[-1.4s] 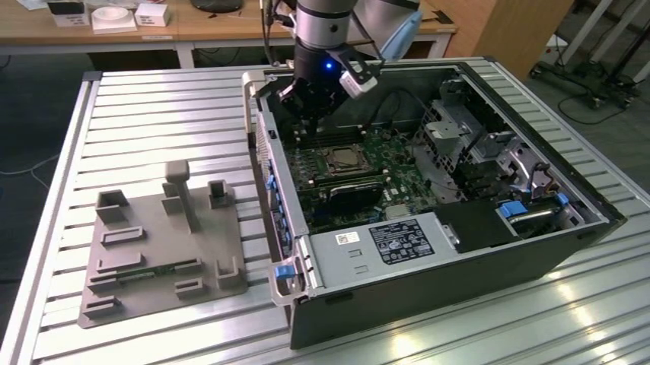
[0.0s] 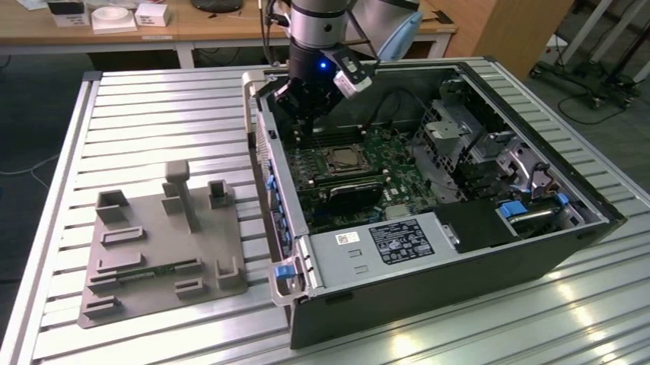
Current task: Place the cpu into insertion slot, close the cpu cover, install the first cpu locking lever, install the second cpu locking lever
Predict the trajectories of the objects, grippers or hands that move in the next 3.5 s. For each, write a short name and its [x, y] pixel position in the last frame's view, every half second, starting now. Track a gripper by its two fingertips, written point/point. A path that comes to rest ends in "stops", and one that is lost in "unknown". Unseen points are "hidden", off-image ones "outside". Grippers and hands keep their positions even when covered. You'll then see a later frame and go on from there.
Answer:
metal cpu locking lever: [316, 140] [316, 140] [316, 140] [316, 139] [319, 138] [322, 136] [330, 136] [337, 137]
gripper: [308, 135]/[308, 135] [308, 135]/[308, 135] [308, 134]/[308, 134] [309, 134]/[309, 134] [313, 133]/[313, 133] [319, 132]/[319, 132] [326, 131]/[326, 131] [331, 130]/[331, 130]

